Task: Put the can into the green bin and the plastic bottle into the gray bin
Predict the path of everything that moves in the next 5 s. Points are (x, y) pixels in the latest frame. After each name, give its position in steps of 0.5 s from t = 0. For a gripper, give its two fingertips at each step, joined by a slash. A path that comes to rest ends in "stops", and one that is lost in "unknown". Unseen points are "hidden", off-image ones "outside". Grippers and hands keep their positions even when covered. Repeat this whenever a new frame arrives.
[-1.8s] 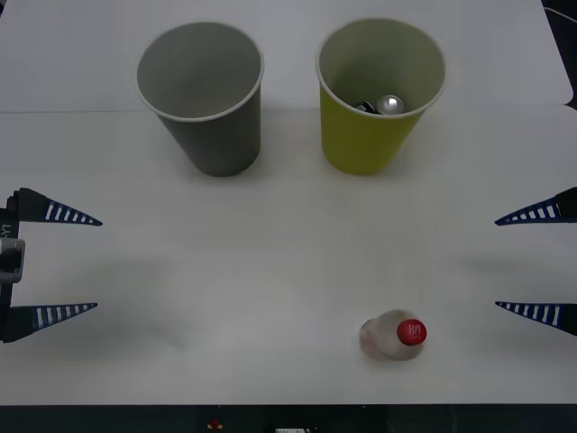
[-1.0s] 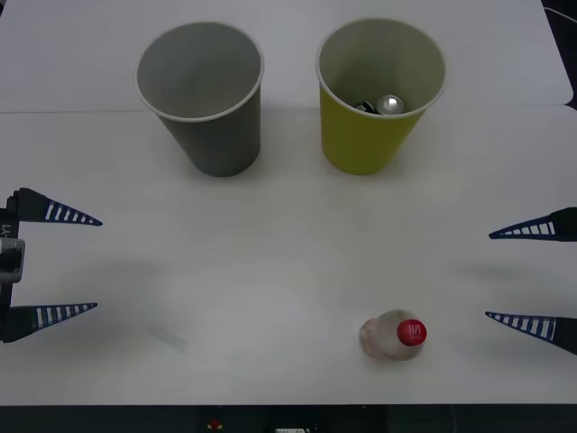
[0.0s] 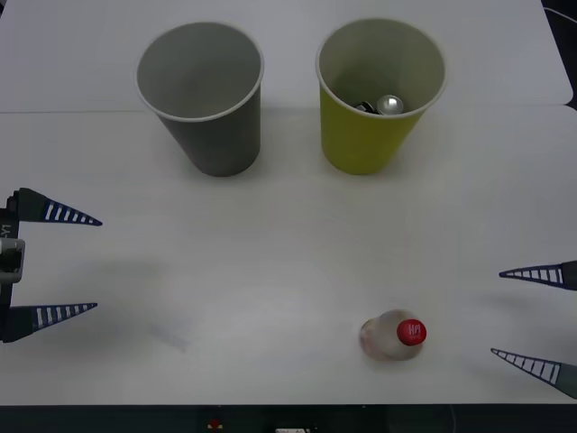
clear plastic bottle with red cap: (391, 336) (391, 336) (391, 336) (391, 336) (391, 336) (392, 334) (396, 325) (406, 314) (438, 298) (456, 282) (454, 240)
robot's right gripper: (497, 348)/(503, 278) (473, 377)/(483, 309) (444, 381)/(460, 317) (404, 374)/(422, 312) (379, 362)/(399, 301) (366, 348)/(383, 300) (370, 327)/(375, 313) (384, 315)/(389, 301) (416, 301)/(419, 287) (434, 286)/(439, 271) (448, 264)/(453, 249)

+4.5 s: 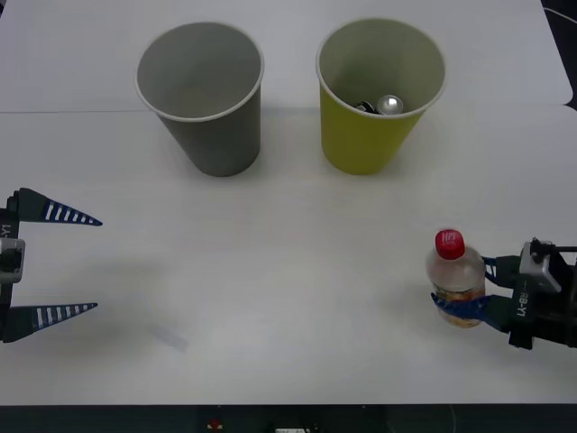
clear plastic bottle with red cap: (457, 281) (454, 238) (450, 195) (431, 147) (379, 88) (324, 43) (276, 26) (237, 18) (199, 9) (183, 18) (184, 47)
robot's right gripper: (435, 284)/(439, 270) (449, 263)/(454, 248) (447, 216)/(454, 202) (404, 158)/(413, 144) (356, 97)/(365, 82) (297, 38)/(307, 25) (238, 13)/(249, 3) outside outside (161, 12)/(172, 4) (155, 19)/(175, 3)

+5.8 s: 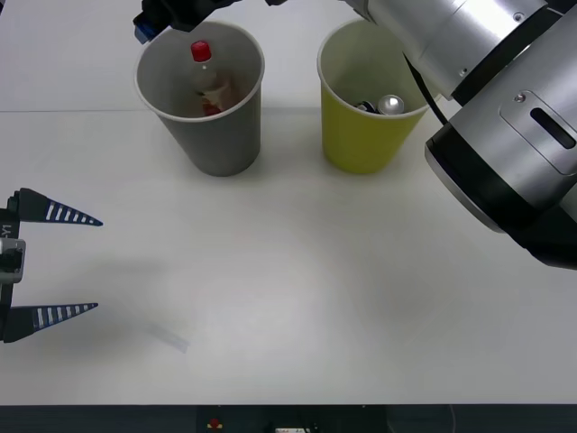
robot's right gripper: (139, 30)/outside (147, 13)/outside (179, 20)/outside (242, 79)/(280, 17) (284, 138)/(321, 72) (320, 194)/(353, 126) (352, 231)/(379, 164) (379, 255)/(402, 189) (433, 286)/(445, 217) (476, 304)/(480, 230) (511, 319)/(510, 242)

